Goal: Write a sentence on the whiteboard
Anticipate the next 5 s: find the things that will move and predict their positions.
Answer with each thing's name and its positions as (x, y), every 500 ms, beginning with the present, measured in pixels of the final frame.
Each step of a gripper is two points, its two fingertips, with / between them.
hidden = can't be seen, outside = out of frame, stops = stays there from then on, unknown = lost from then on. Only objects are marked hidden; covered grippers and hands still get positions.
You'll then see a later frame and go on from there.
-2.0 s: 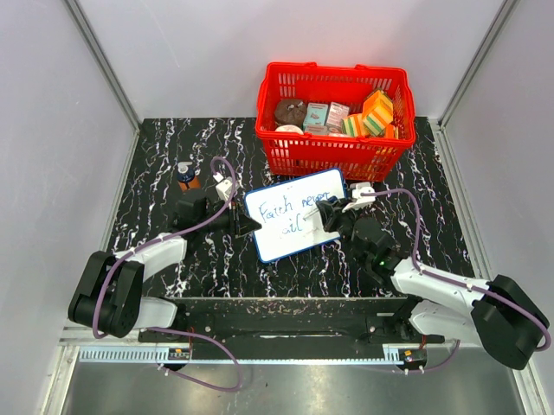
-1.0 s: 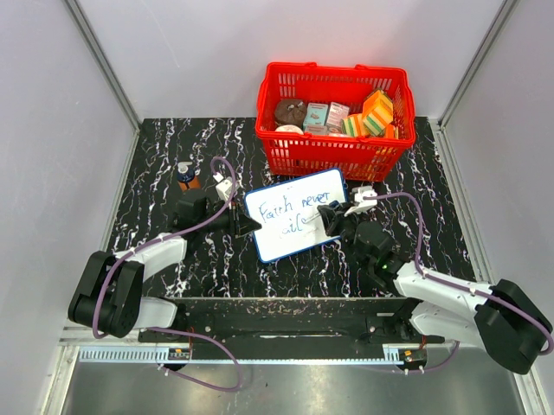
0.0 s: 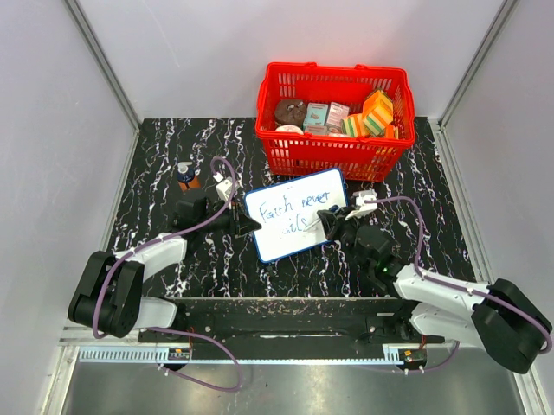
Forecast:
blue-framed whiteboard: (299, 214) (299, 214) (299, 214) (299, 214) (299, 214) (299, 214) (298, 214) (295, 214) (291, 213) (287, 210) (286, 209)
white and blue marker: (322, 218) (327, 212) (328, 213) (327, 220) (333, 234) (339, 245) (341, 258) (338, 263) stops
robot's left gripper: (258, 223)/(260, 224) (258, 223)/(260, 224) (258, 223)/(260, 224) (258, 223)/(260, 224) (258, 223)/(260, 224) (258, 223)/(260, 224) (258, 223)/(259, 224) (255, 223)/(257, 225) (254, 224)/(256, 225) (249, 222)/(250, 223) (248, 219)/(249, 220)
robot's right gripper: (322, 210)/(323, 210) (323, 206)/(324, 206) (326, 206)/(328, 206) (325, 212)/(326, 212) (333, 226)/(334, 226) (338, 237)/(339, 237) (343, 254)/(344, 255) (338, 241)/(349, 253) (340, 237)/(355, 249) (341, 233)/(357, 243) (346, 225)/(364, 234)

